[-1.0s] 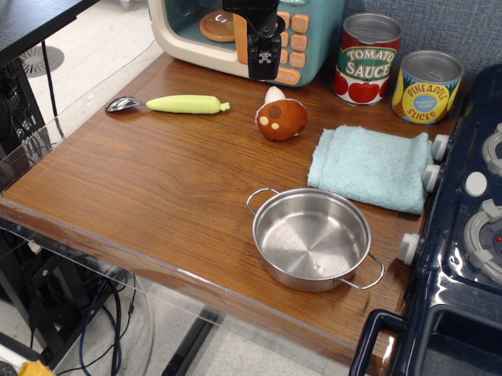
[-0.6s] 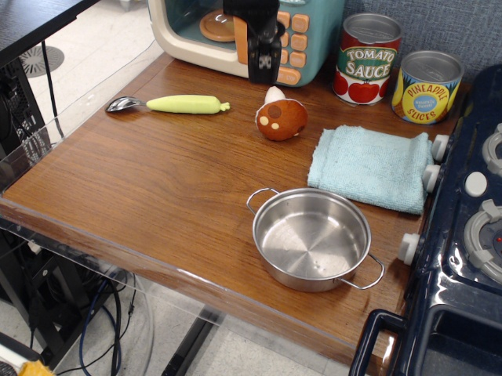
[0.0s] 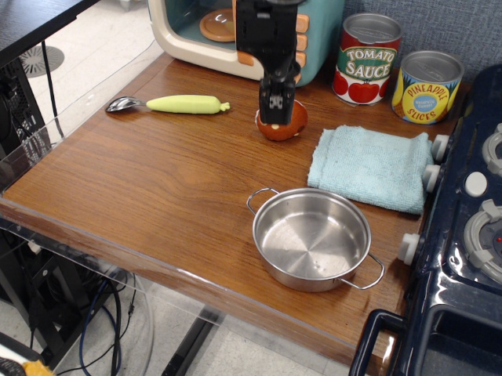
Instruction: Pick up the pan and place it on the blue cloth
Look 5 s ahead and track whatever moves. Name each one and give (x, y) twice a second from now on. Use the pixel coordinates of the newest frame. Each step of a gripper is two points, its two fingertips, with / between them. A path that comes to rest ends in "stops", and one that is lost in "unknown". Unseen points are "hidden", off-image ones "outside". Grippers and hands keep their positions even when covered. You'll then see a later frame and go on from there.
steel pan with two handles: (312, 239) (312, 240) (310, 243) (308, 246) (303, 250) (308, 228) (343, 146) (375, 139) (366, 150) stops
black robot gripper: (275, 123)/(279, 96) (287, 167)/(291, 139) (295, 188)/(299, 167) (304, 208)/(307, 195) (310, 222)/(312, 215) (315, 199)/(317, 192) (344, 114)/(345, 108) (375, 108)/(376, 103) (366, 122)/(368, 116) (365, 130)/(368, 114) (365, 130)/(369, 105)

